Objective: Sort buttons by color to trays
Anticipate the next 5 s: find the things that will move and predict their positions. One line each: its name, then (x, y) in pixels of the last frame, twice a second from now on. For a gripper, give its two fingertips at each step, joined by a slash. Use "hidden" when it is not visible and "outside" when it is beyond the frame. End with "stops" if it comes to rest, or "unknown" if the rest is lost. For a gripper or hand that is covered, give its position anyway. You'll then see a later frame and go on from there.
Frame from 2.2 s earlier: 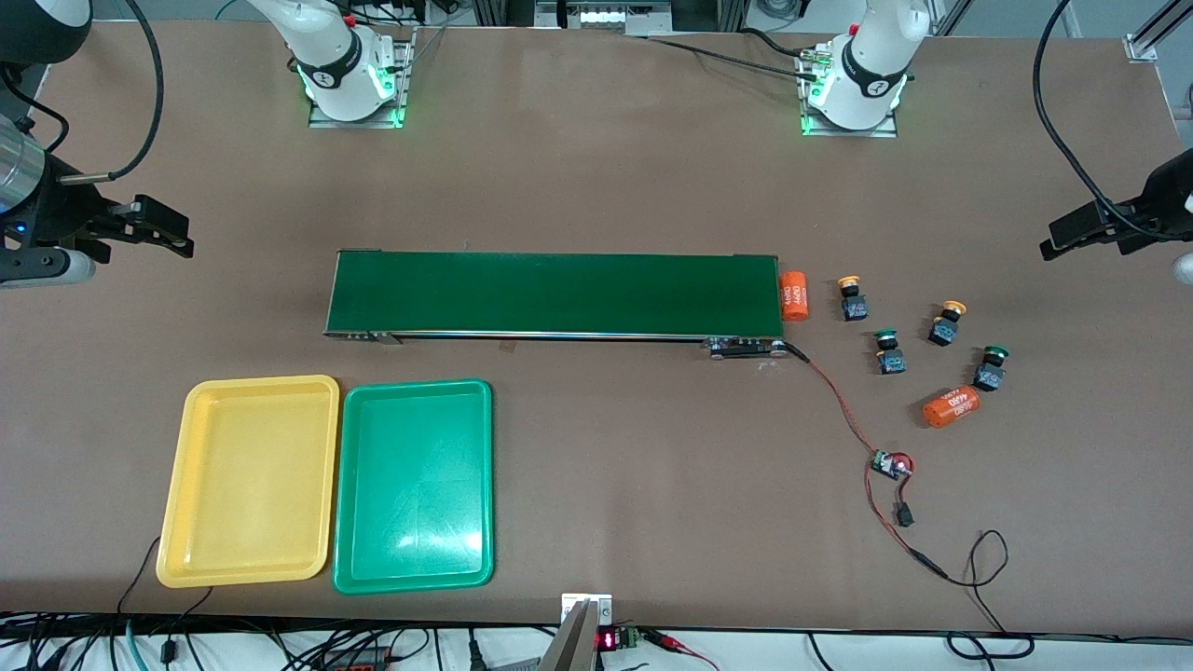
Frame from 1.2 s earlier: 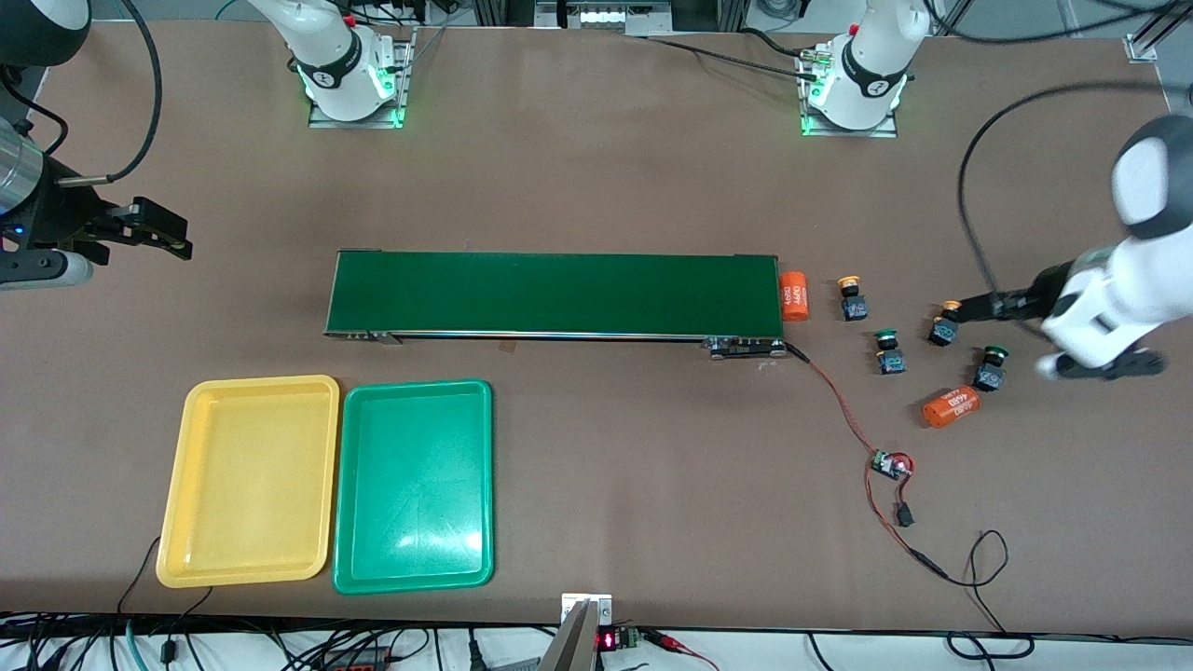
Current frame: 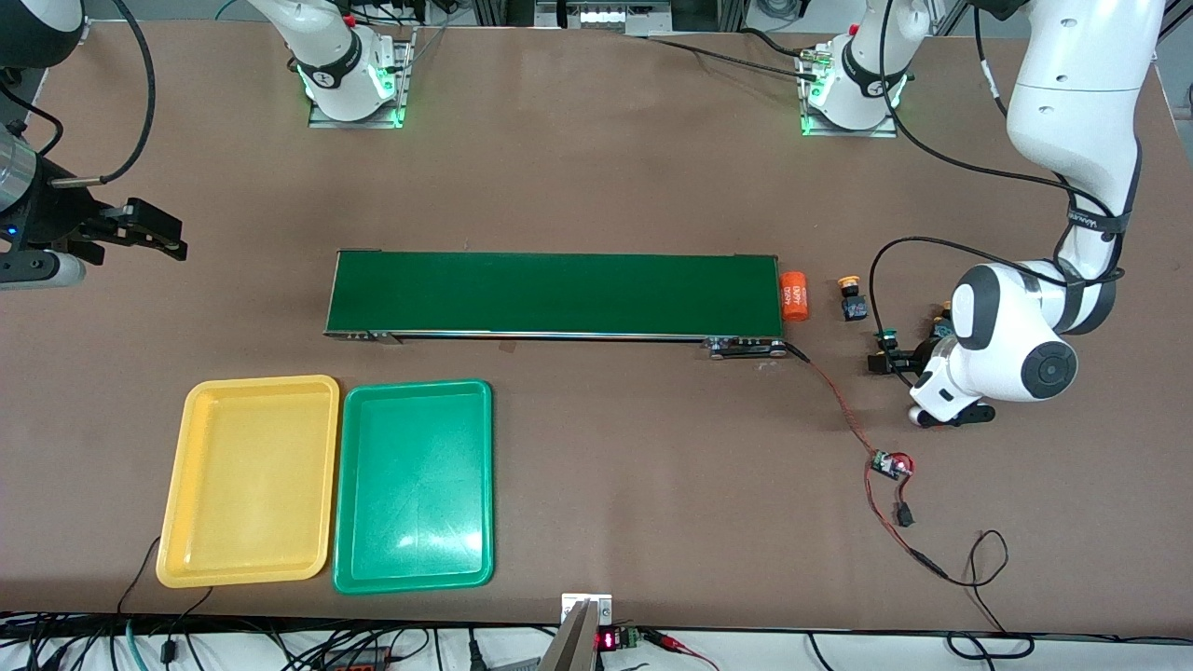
green-capped push button: (889, 350) (889, 350) (867, 351) (737, 296) (725, 287) (719, 285) (708, 285) (696, 285) (684, 285) (673, 285) (662, 285)
robot's left gripper: (872, 361)/(919, 357) (878, 356)/(900, 354) (854, 357)/(876, 358) (734, 298)/(756, 300) (722, 284)/(746, 287) (776, 313)/(827, 310) (922, 337)/(975, 335) (959, 346)/(1010, 352) (970, 351)/(1016, 369) (974, 357)/(1018, 380) (970, 362)/(1001, 380)
robot's right gripper: (105, 258)/(181, 254) (103, 258)/(179, 254) (103, 258)/(178, 254) (103, 258)/(178, 255) (104, 259)/(179, 256) (104, 261)/(179, 258) (104, 265)/(178, 262) (139, 266)/(208, 263) (170, 224)/(236, 222) (178, 210)/(243, 209) (187, 213)/(252, 207)

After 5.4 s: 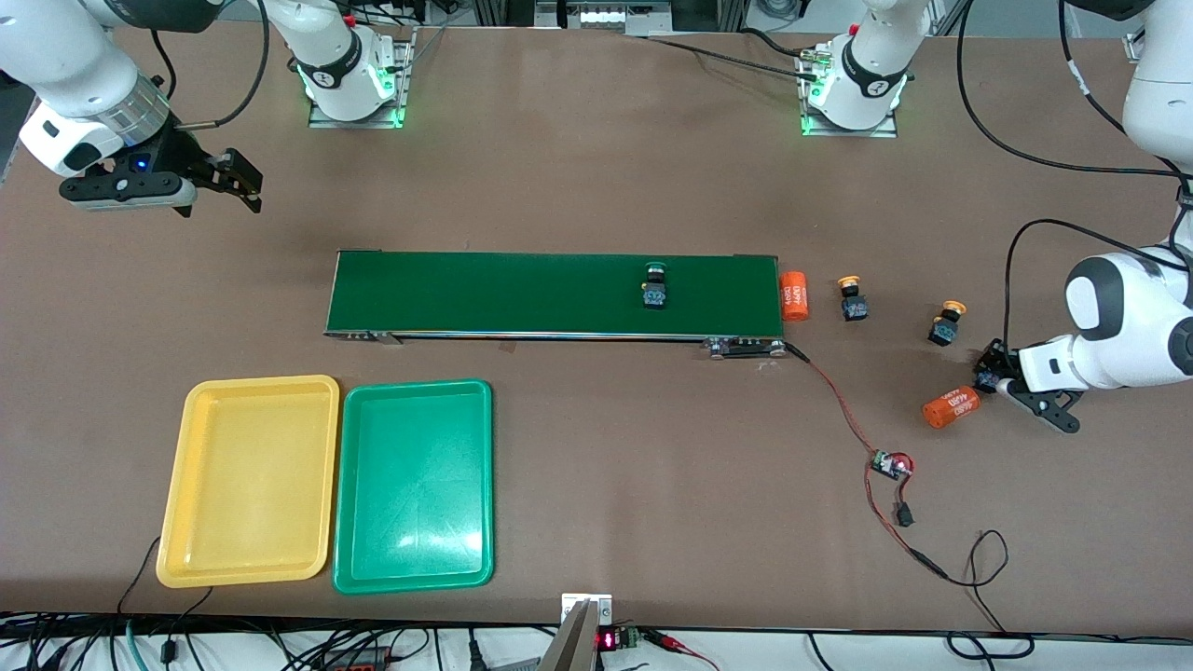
green-capped push button: (654, 285) (644, 285) (633, 285) (622, 285) (611, 285) (600, 285) (590, 285) (580, 285) (569, 285) (560, 285) (551, 285)
green-capped push button: (990, 367) (902, 335) (813, 303) (769, 295) (740, 295) (722, 295) (714, 296) (704, 296) (694, 296) (685, 296) (674, 296)
robot's left gripper: (979, 368)/(997, 380) (958, 349)/(978, 365) (805, 296)/(828, 305) (760, 305)/(782, 311) (722, 295)/(743, 301) (718, 295)/(763, 306) (808, 314)/(858, 320) (800, 296)/(846, 302) (795, 292)/(840, 298) (790, 296)/(835, 302) (786, 297)/(829, 303)
robot's right gripper: (190, 213)/(254, 209) (254, 210)/(315, 213) (341, 205)/(397, 215) (340, 208)/(396, 218) (339, 209)/(395, 219) (337, 211)/(393, 221) (336, 211)/(392, 222) (356, 229)/(411, 237) (405, 234)/(460, 237) (430, 248)/(485, 247) (434, 252)/(489, 250)

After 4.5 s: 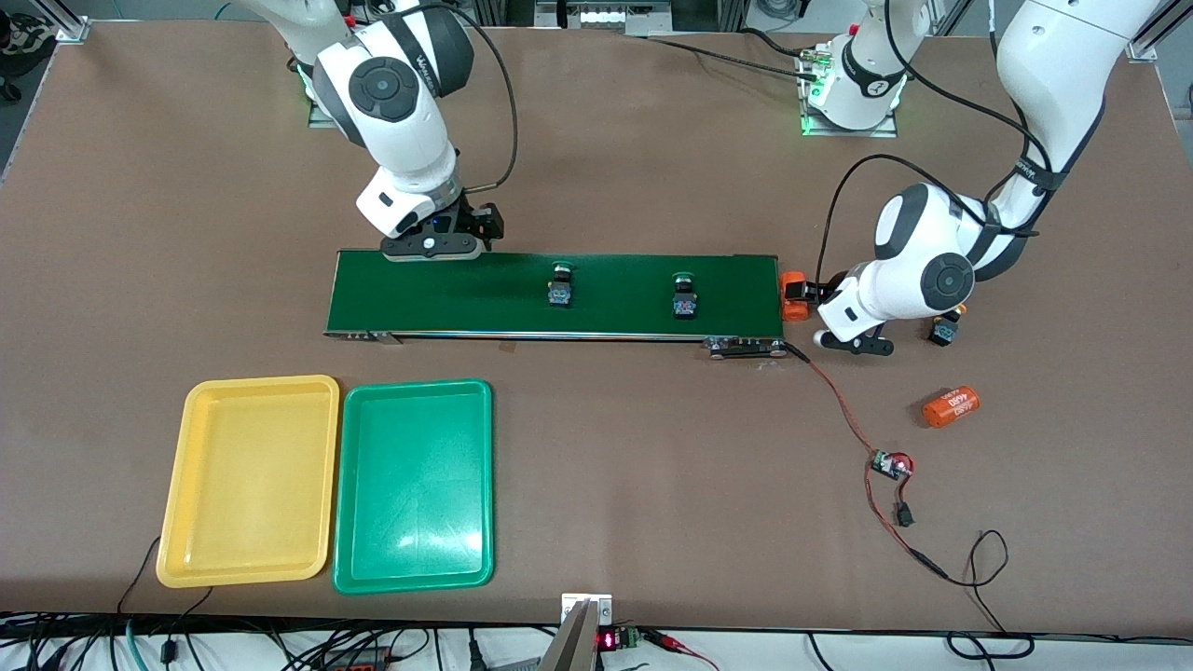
green-capped push button: (559, 285) (550, 285) (539, 285) (528, 285) (519, 285) (508, 285) (500, 284) (490, 286) (452, 307) (403, 339) (383, 431)
green-capped push button: (684, 296) (673, 296) (664, 296) (652, 296) (642, 295) (631, 295) (622, 295) (611, 295) (601, 295) (591, 295) (582, 295)
orange cylinder: (794, 295) (795, 295) (799, 295) (807, 297) (808, 305) (789, 303) (759, 282) (748, 287) (738, 288) (729, 291) (723, 291)
robot's left gripper: (790, 296)/(834, 302) (785, 297)/(828, 303) (788, 296)/(821, 301) (793, 292)/(816, 295) (809, 304)/(835, 309) (787, 283)/(805, 304) (758, 268)/(764, 294) (761, 275)/(761, 301) (744, 275)/(743, 301) (746, 274)/(745, 315) (835, 309)/(851, 359)
robot's right gripper: (431, 249)/(486, 247) (434, 252)/(489, 251) (443, 262)/(496, 262) (444, 269)/(497, 274) (450, 272)/(502, 277) (457, 272)/(508, 278) (472, 281)/(521, 286) (476, 297)/(505, 301) (440, 301)/(464, 304) (387, 357)/(412, 357) (366, 455)/(391, 451)

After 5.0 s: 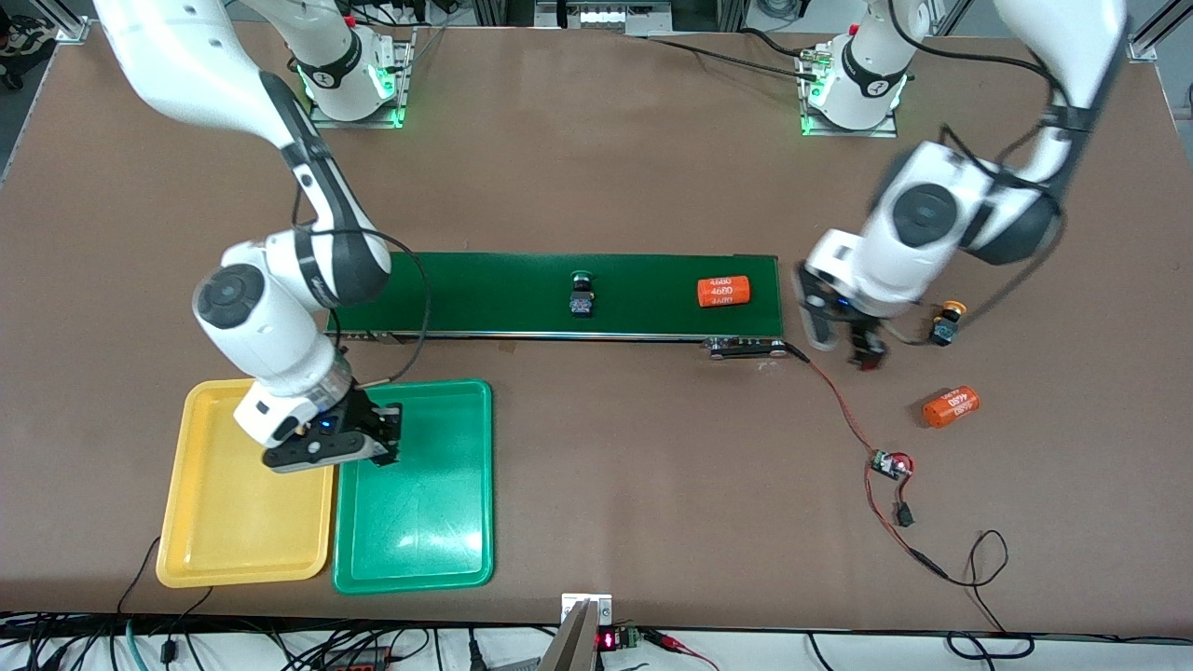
green-capped push button: (382, 434) (434, 466) (440, 466) stops
green-capped push button: (582, 295) (568, 294) (558, 294) (547, 293) (536, 293) (525, 293) (515, 293) (504, 293) (493, 293) (482, 293) (470, 294)
orange cylinder: (723, 291) (712, 291) (701, 290) (691, 289) (679, 289) (668, 289) (656, 289) (645, 289) (635, 289) (624, 289) (612, 289)
yellow-capped push button: hidden (852, 298) (852, 298) (852, 298) (850, 298) (851, 300) (835, 300) (799, 297) (768, 295) (736, 294) (715, 293)
robot's left gripper: (841, 311)/(858, 361) (880, 319)/(918, 358) (854, 315)/(901, 329) (839, 309)/(882, 310) (833, 299)/(874, 299) (838, 297)/(856, 297) (846, 297)/(866, 301) (771, 282)/(789, 289) (738, 283)/(756, 291) (728, 282)/(766, 298) (890, 308)/(939, 315)
robot's right gripper: (369, 456)/(393, 452) (423, 483)/(444, 477) (411, 484)/(462, 470) (390, 441)/(445, 432) (367, 344)/(425, 340) (398, 266)/(451, 268) (438, 255)/(488, 260) (445, 260)/(496, 260) (451, 273)/(500, 269) (453, 304)/(499, 302) (455, 313)/(477, 311)

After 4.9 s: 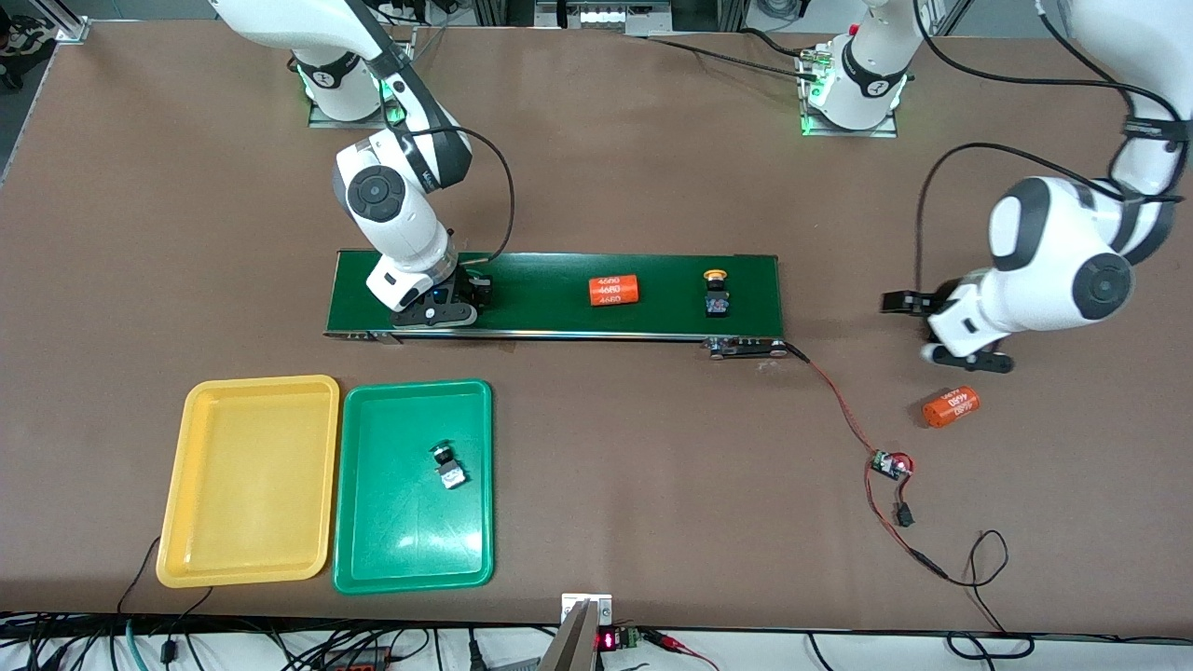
green-capped push button: (472, 293) (460, 306) (399, 377) (382, 456) (394, 467) (405, 481) stops
orange cylinder: (613, 289) (602, 289) (591, 289) (580, 289) (568, 289) (557, 289) (546, 289) (534, 287) (523, 287) (513, 287) (502, 287)
yellow-capped push button: (716, 293) (704, 293) (693, 292) (682, 291) (671, 291) (660, 291) (650, 291) (639, 291) (627, 291) (615, 291) (605, 291)
yellow-capped push button: hidden (947, 322) (947, 322) (947, 322) (941, 319) (900, 304) (801, 280) (753, 273) (743, 278) (733, 281) (722, 281)
robot's left gripper: (877, 307)/(926, 315) (927, 308)/(978, 316) (924, 319)/(973, 334) (933, 316)/(978, 332) (936, 317)/(954, 324) (904, 312)/(922, 322) (790, 287)/(808, 295) (751, 277)/(769, 283) (731, 275)/(752, 282) (760, 302)/(812, 312) (878, 343)/(929, 360)
robot's right gripper: (455, 313)/(477, 311) (444, 332)/(467, 330) (367, 418)/(394, 412) (376, 480)/(401, 472) (374, 486)/(411, 474) (365, 483)/(419, 465) (343, 452)/(396, 436) (322, 387)/(378, 374) (360, 307)/(418, 303) (393, 283)/(448, 283) (410, 260)/(464, 263)

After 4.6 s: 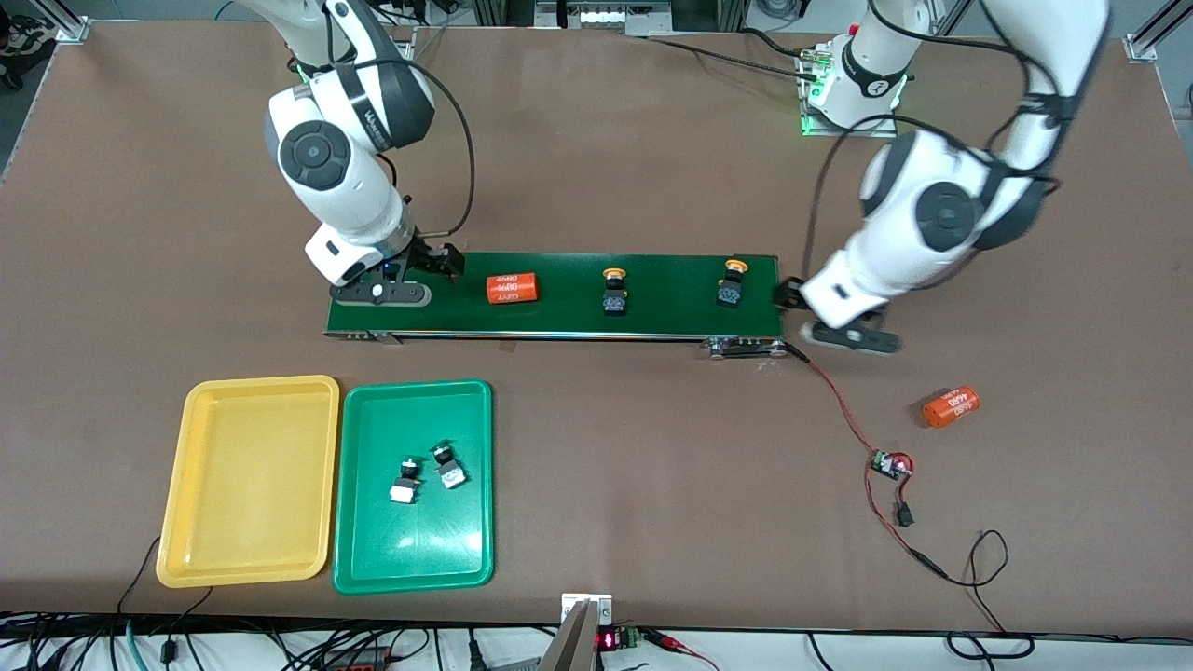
orange cylinder: (511, 287) (500, 287) (490, 287) (479, 287) (469, 287) (457, 287) (446, 287) (434, 287) (423, 287) (411, 287) (400, 286)
yellow-capped push button: (613, 291) (603, 291) (593, 291) (582, 291) (570, 291) (560, 291) (548, 290) (537, 289) (525, 289) (515, 289) (506, 289)
yellow-capped push button: (731, 281) (720, 281) (710, 281) (699, 281) (688, 281) (677, 281) (666, 281) (655, 281) (644, 281) (633, 281) (622, 281)
orange cylinder: (951, 404) (951, 404) (951, 404) (950, 405) (949, 407) (946, 405) (892, 367) (828, 329) (776, 301) (740, 286) (729, 292)
robot's left gripper: (785, 311)/(837, 320) (889, 347)/(938, 367) (920, 372)/(958, 410) (928, 390)/(960, 434) (923, 388)/(953, 431) (931, 396)/(949, 421) (888, 360)/(906, 382) (773, 286)/(784, 311) (742, 266)/(741, 292) (735, 273)/(732, 298) (739, 274)/(736, 320)
robot's right gripper: (395, 276)/(449, 278) (411, 260)/(465, 263) (413, 265)/(467, 268) (416, 269)/(469, 273) (439, 268)/(491, 274) (439, 269)/(490, 274) (439, 269)/(490, 275) (443, 275)/(494, 281) (446, 275)/(497, 281) (456, 282)/(506, 286) (465, 292)/(515, 296)

